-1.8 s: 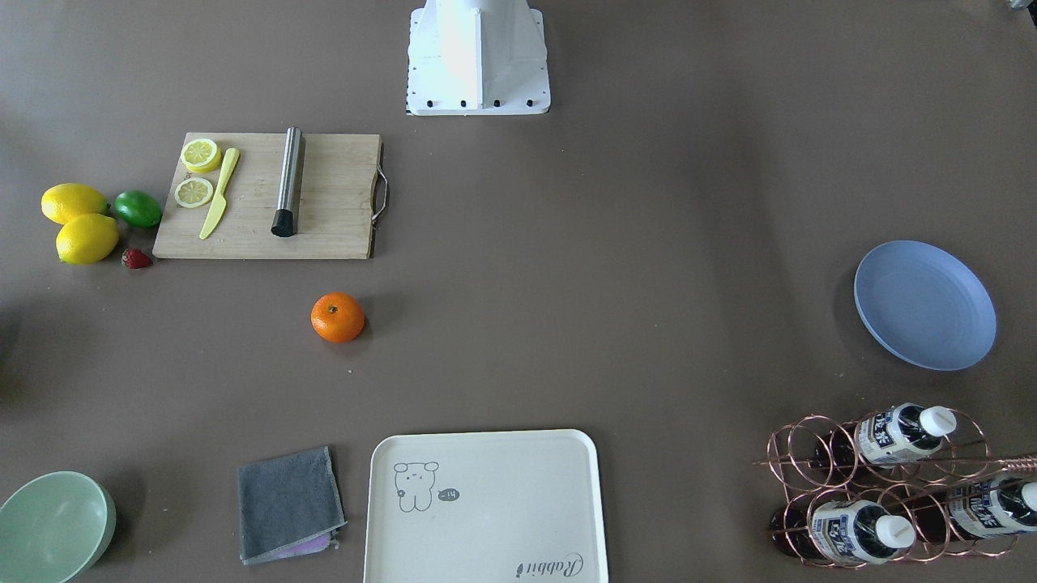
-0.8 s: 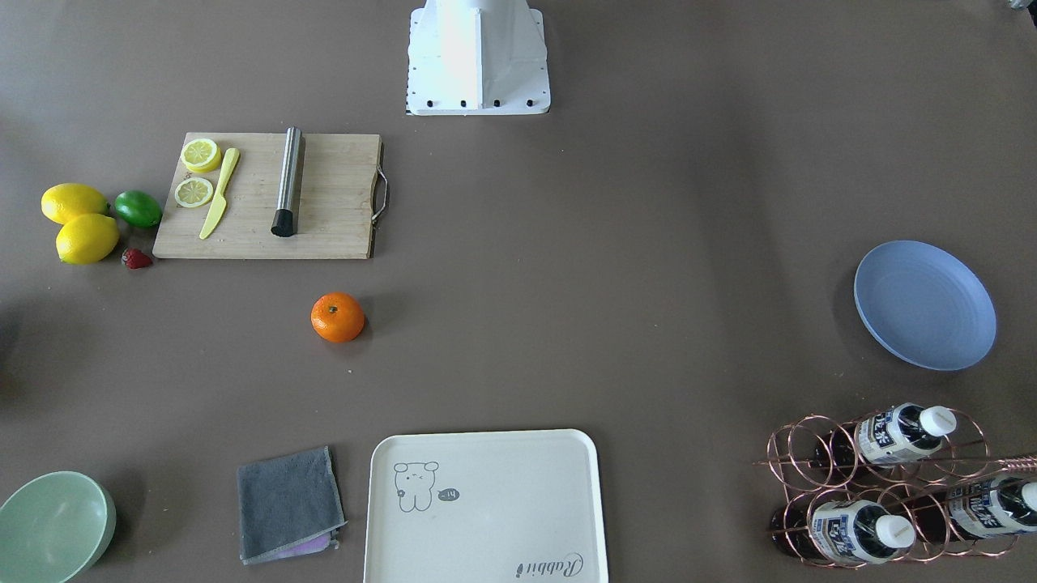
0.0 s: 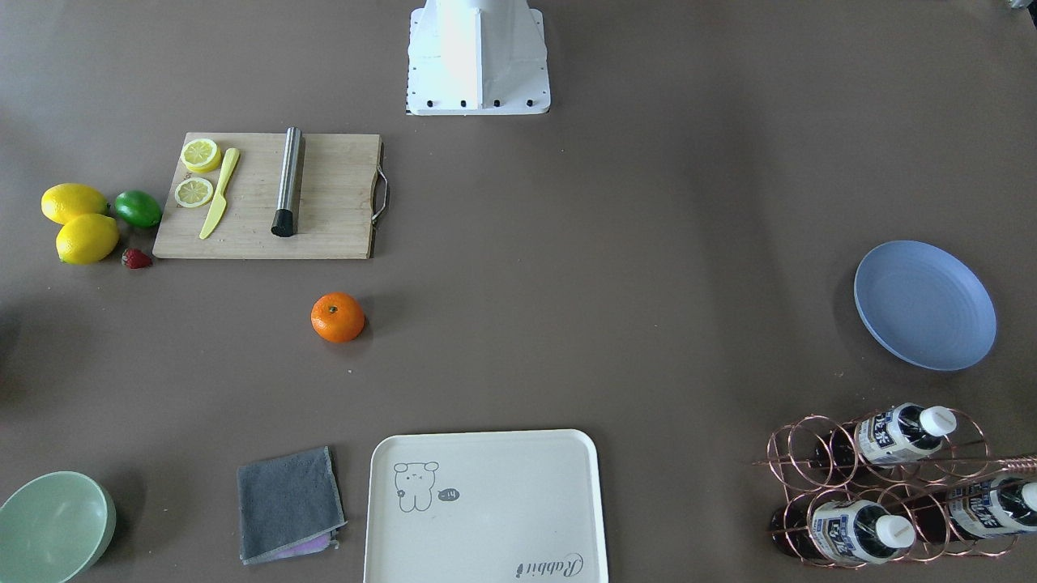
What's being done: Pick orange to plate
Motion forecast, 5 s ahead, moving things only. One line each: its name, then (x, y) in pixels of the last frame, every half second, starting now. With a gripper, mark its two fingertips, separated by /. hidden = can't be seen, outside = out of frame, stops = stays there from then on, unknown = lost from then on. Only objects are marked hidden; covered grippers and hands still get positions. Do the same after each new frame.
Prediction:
blue plate: (925, 304) (925, 304) (925, 304) (925, 304) (925, 304) (925, 304) (925, 304) (922, 302) (915, 297) (896, 293) (830, 290)
robot's left gripper: outside outside outside outside outside outside/(1023, 245) outside/(991, 262) (1011, 292)/(961, 285) (987, 298)/(948, 293) (964, 301)/(954, 300) (924, 299)/(921, 299)

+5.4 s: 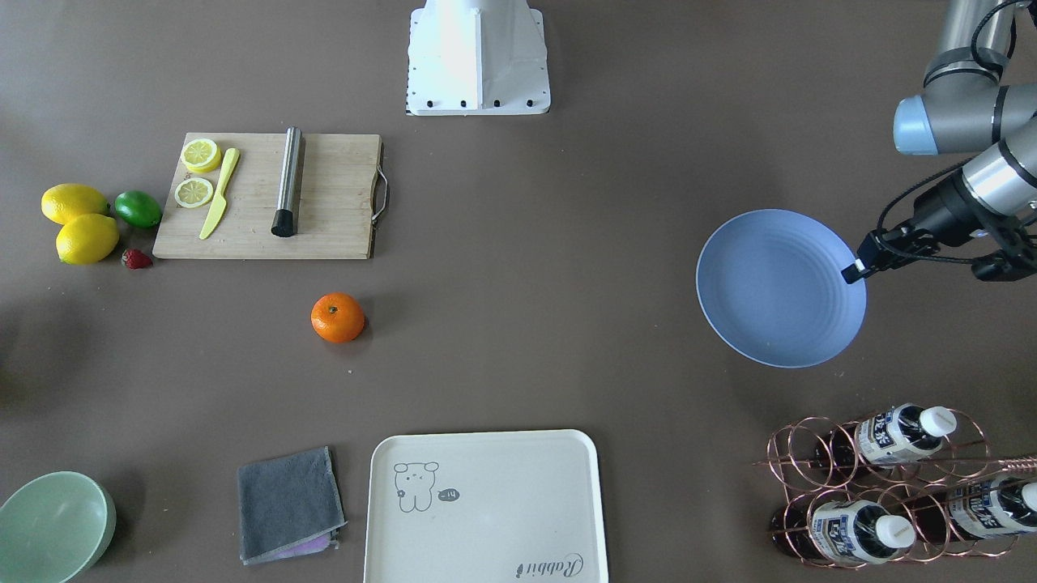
blue plate: (781, 288) (685, 275) (625, 265) (569, 254) (513, 244) (504, 242) (502, 241) (502, 244) (502, 247) (515, 240) (532, 229)
orange: (337, 317) (337, 317) (337, 317) (337, 317) (337, 317) (338, 317) (340, 317) (369, 306) (399, 295) (444, 270) (495, 242)
robot's left gripper: (847, 279)/(845, 279) (726, 263)/(723, 263) (615, 254)/(613, 254) (576, 238)/(573, 238) (571, 232)/(569, 233) (568, 231)/(565, 232) (566, 229)/(563, 229) (586, 228)/(549, 229) (658, 259)/(608, 259) (711, 284)/(660, 284) (725, 289)/(673, 287)
robot's right gripper: outside (133, 256)/(64, 276) (260, 269)/(195, 283) (329, 287)/(269, 299) (365, 299)/(308, 307) (368, 311)/(315, 318) (364, 314)/(318, 320) (378, 307)/(332, 314) (445, 282)/(400, 288) (492, 264)/(447, 268) (521, 242)/(476, 245)

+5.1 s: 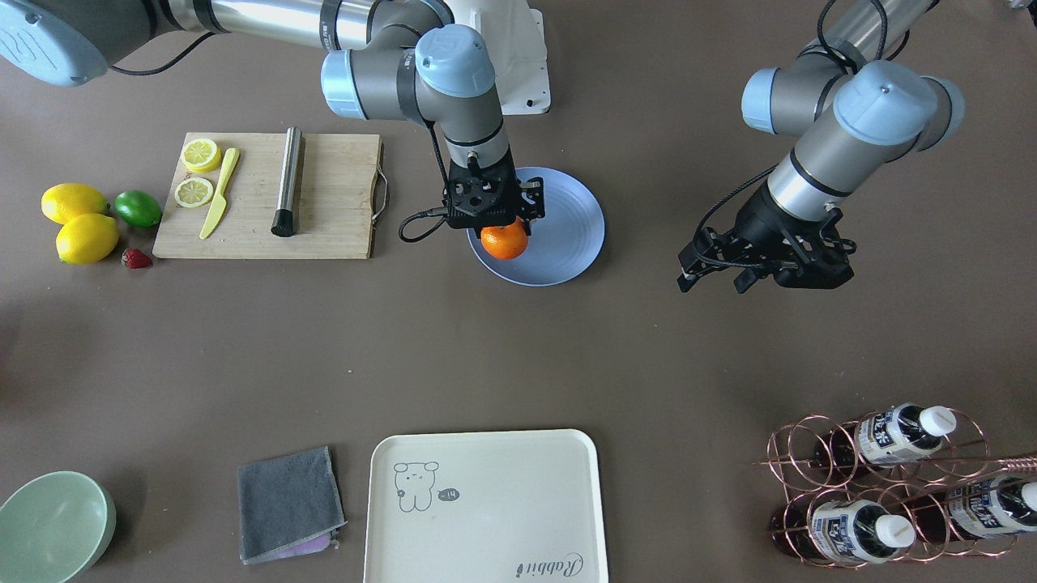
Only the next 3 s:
orange: (504, 236) (520, 220) (528, 218) stops
robot's left gripper: (736, 290)/(684, 288) (786, 297)/(732, 293) (789, 298)/(735, 294) (819, 299)/(761, 294) (979, 282)/(913, 270) outside outside
robot's right gripper: (528, 233)/(484, 237) (551, 216)/(510, 219) (558, 215)/(511, 218) (506, 221)/(448, 226) (219, 247)/(149, 260) outside outside

